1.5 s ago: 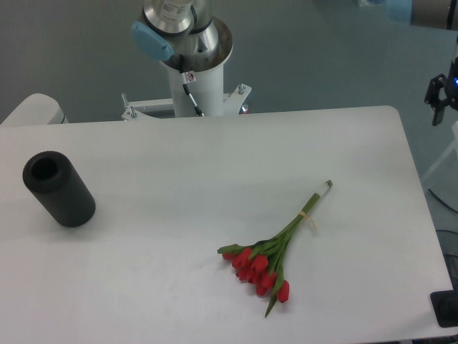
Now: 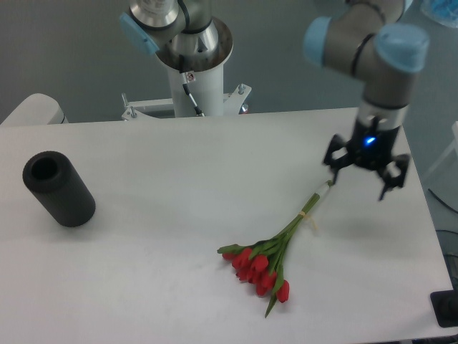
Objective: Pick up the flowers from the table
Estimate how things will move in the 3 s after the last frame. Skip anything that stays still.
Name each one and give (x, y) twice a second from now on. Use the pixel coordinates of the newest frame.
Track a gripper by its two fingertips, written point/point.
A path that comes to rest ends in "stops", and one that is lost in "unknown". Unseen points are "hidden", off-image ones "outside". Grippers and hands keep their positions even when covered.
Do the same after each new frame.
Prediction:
bouquet of red tulips: (274, 251) (274, 251) (274, 251) (276, 251) (286, 255) (330, 255) (391, 247)
gripper: (381, 194)/(337, 180) (326, 221)/(288, 204) (306, 238)/(272, 218) (297, 241)/(275, 228) (294, 237)/(294, 237) (330, 232)/(330, 232) (399, 219)/(399, 219)

